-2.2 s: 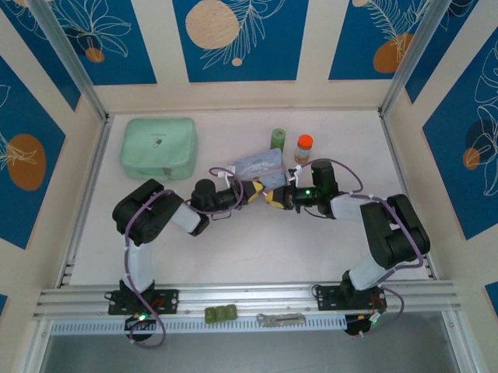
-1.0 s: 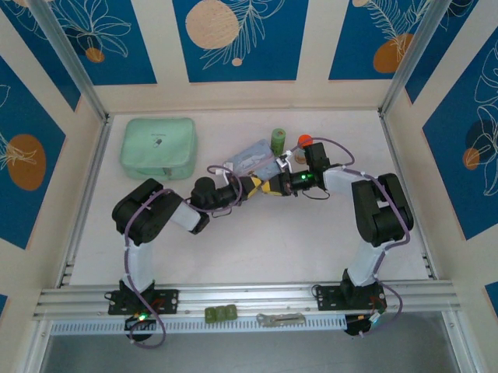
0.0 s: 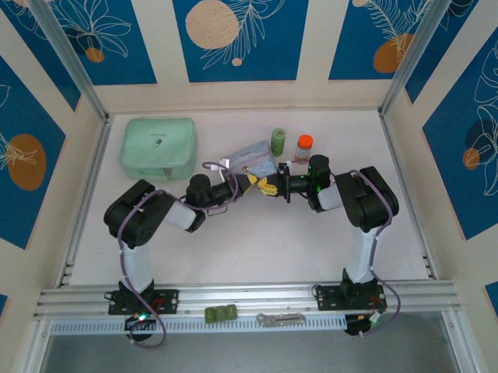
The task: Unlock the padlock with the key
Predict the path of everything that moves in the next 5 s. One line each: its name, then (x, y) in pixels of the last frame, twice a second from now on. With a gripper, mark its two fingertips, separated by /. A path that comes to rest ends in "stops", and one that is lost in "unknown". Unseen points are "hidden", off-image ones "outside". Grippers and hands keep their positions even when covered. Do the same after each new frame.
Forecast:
light blue tin box: (251, 162) (246, 162) (244, 162) (255, 166) (251, 170) (256, 172) (259, 180) (257, 186) stops
small black padlock: (252, 178) (248, 176) (245, 176) (257, 187) (259, 197) (256, 197) (254, 198) (252, 204) (251, 209) stops
small silver keys on a ring: (258, 186) (253, 185) (250, 186) (263, 197) (264, 206) (260, 206) (256, 210) (255, 216) stops
robot's left gripper: (257, 181)/(257, 181) (247, 175)/(248, 174) (248, 177)/(248, 176) (258, 186)/(258, 186) (260, 200)/(261, 200) (258, 195)/(259, 195) (252, 202)/(253, 202) (251, 209)/(252, 209) (239, 213)/(249, 212) (230, 200)/(240, 197) (242, 211)/(250, 208)
robot's right gripper: (258, 185)/(258, 185) (249, 177)/(249, 178) (250, 177)/(249, 183) (263, 179)/(265, 191) (266, 186)/(276, 191) (273, 194)/(284, 199) (277, 197)/(288, 202) (278, 198)/(289, 203) (277, 200)/(288, 204) (264, 204)/(276, 206) (263, 207)/(276, 208)

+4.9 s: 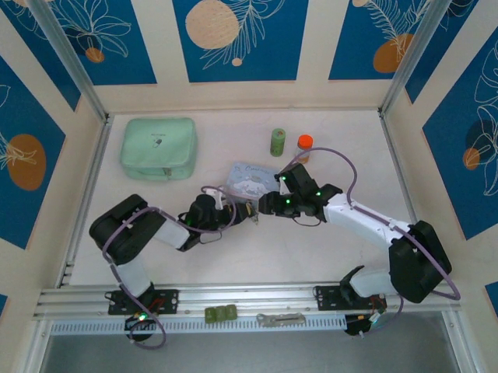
light blue tin box: (253, 185) (254, 185) (255, 185) (260, 186) (264, 187) (267, 187) (269, 187) (266, 183) (263, 180) (260, 176) (259, 174)
small black padlock: (251, 209) (254, 209) (258, 209) (261, 211) (263, 211) (264, 210) (265, 207) (263, 203) (261, 198) (260, 195) (261, 194)
small silver keys on a ring: (255, 219) (259, 218) (263, 218) (265, 220) (267, 220) (269, 219) (270, 217) (268, 213) (266, 208) stops
robot's left gripper: (240, 211)/(248, 209) (250, 208)/(256, 205) (254, 209)/(261, 206) (259, 209)/(260, 209) (264, 210)/(264, 210) (265, 208)/(265, 207) (264, 205)/(265, 205) (262, 204)/(263, 204) (262, 199)/(263, 199) (261, 193)/(261, 193) (261, 192)/(261, 192)
robot's right gripper: (262, 207)/(275, 209) (267, 207)/(279, 209) (272, 203)/(284, 207) (275, 210)/(286, 214) (274, 213)/(279, 217) (271, 213)/(275, 218) (271, 211)/(272, 213) (270, 210)/(270, 210) (268, 207)/(268, 207) (266, 200)/(266, 200) (267, 195)/(267, 199)

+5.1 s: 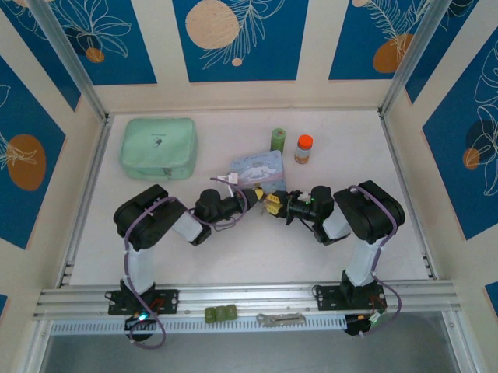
small black padlock: (261, 194) (258, 204) (258, 206) (258, 209) hidden hidden hidden hidden hidden hidden hidden
small silver keys on a ring: (264, 207) (262, 216) (262, 218) (261, 220) hidden hidden hidden hidden hidden (249, 212) (248, 212)
robot's left gripper: (261, 193)/(261, 193) (257, 201)/(258, 201) (251, 208)/(258, 206) (228, 201)/(236, 196) (208, 191)/(217, 185) (209, 193)/(218, 187) (213, 181)/(221, 174) (223, 173)/(230, 168) (227, 171)/(230, 167) (225, 175)/(230, 169) (219, 188)/(223, 182)
robot's right gripper: (268, 195)/(267, 201) (275, 195)/(275, 204) (284, 202)/(290, 209) (251, 210)/(263, 206) (258, 219)/(269, 210) (257, 213)/(263, 208) (258, 211)/(260, 210) (255, 210)/(256, 208) (249, 205)/(250, 203) (247, 201)/(248, 200) (243, 203)/(244, 202)

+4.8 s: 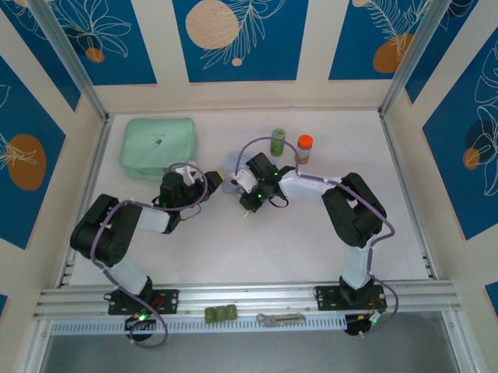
small black padlock: hidden hidden hidden (243, 197) (238, 202) (232, 209) (226, 215) stops
small silver keys on a ring: (248, 211) (247, 212) (249, 211) (250, 211) (245, 215) (239, 220) (233, 225) stops
robot's left gripper: (218, 183)/(223, 176) (229, 196)/(232, 191) (237, 189)/(238, 187) (238, 187)/(238, 187) (231, 188)/(231, 188) (224, 198)/(224, 198) (219, 210)/(221, 208) (206, 210)/(217, 202) (156, 178)/(181, 169) (125, 186)/(153, 178) (140, 182)/(167, 180)
robot's right gripper: (245, 204)/(246, 202) (243, 203)/(244, 202) (242, 202)/(243, 201) (243, 206)/(251, 198) (257, 181)/(274, 180) (265, 176)/(284, 177) (280, 185)/(301, 187) (305, 180)/(325, 184) (325, 179)/(346, 183) (319, 172)/(345, 174) (321, 174)/(347, 176)

